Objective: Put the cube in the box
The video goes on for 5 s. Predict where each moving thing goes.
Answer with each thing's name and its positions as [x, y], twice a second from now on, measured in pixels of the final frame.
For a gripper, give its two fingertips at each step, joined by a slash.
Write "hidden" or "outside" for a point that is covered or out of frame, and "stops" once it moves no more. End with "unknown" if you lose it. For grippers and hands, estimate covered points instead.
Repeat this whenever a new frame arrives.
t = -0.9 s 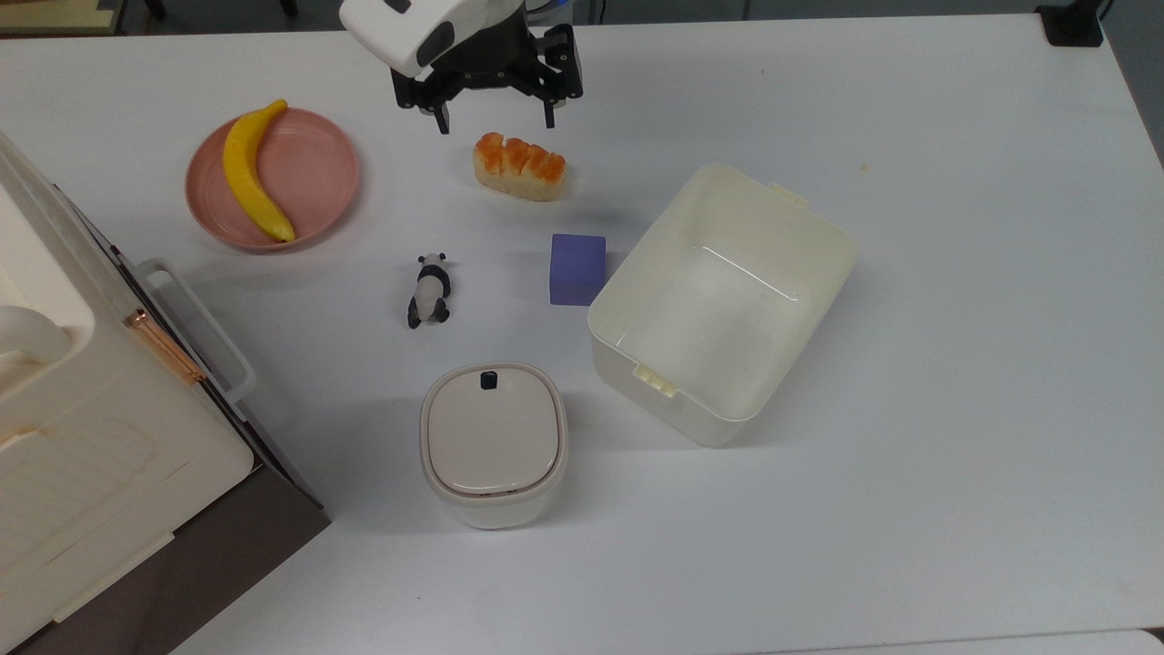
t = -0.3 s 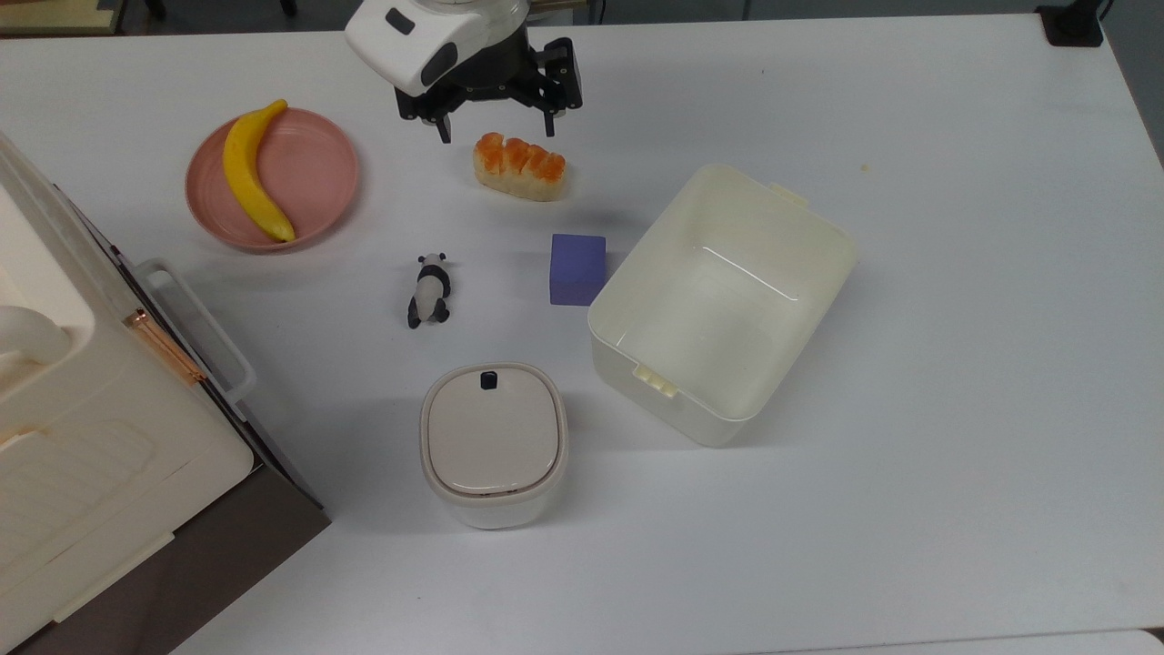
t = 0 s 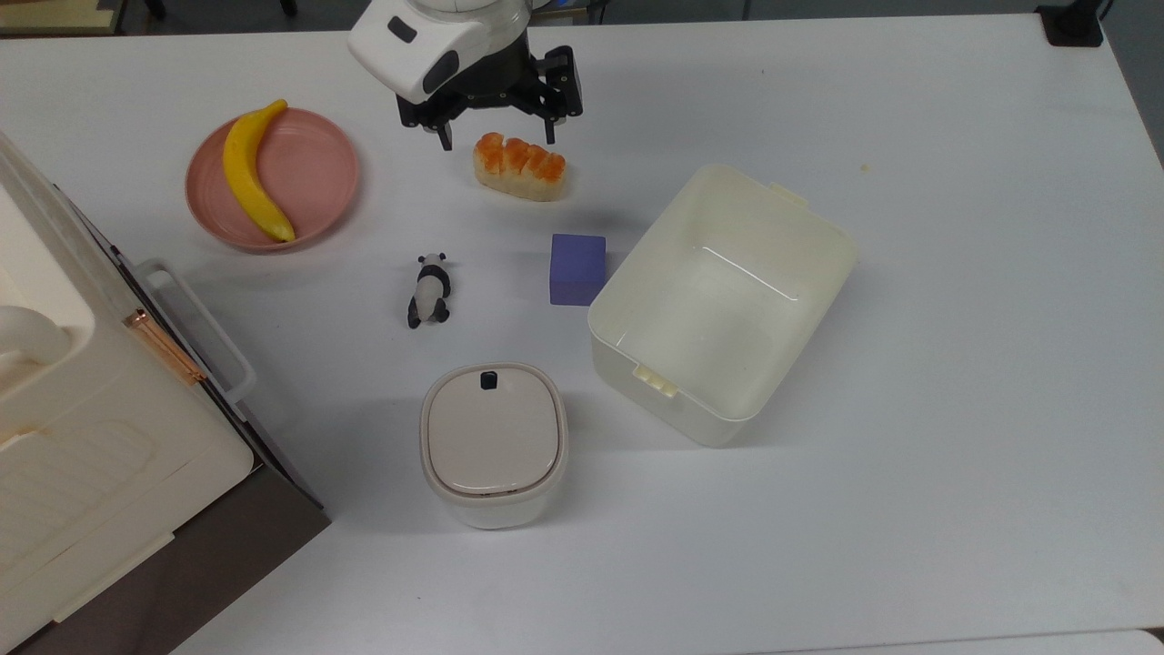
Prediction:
purple cube: [578, 269] [578, 269] [578, 269] [578, 269] [578, 269] [578, 269] [576, 272] [534, 240] [553, 227] [647, 275] [712, 299]
gripper: [452, 140]/[544, 135] [456, 179]/[545, 166] [499, 246]/[577, 219] [520, 281]/[595, 253] [542, 273]/[614, 247] [547, 271]/[619, 245] [548, 274]/[615, 249] [492, 244]/[538, 225] [528, 213]/[578, 191] [655, 232]/[720, 210] [647, 236]/[734, 210]

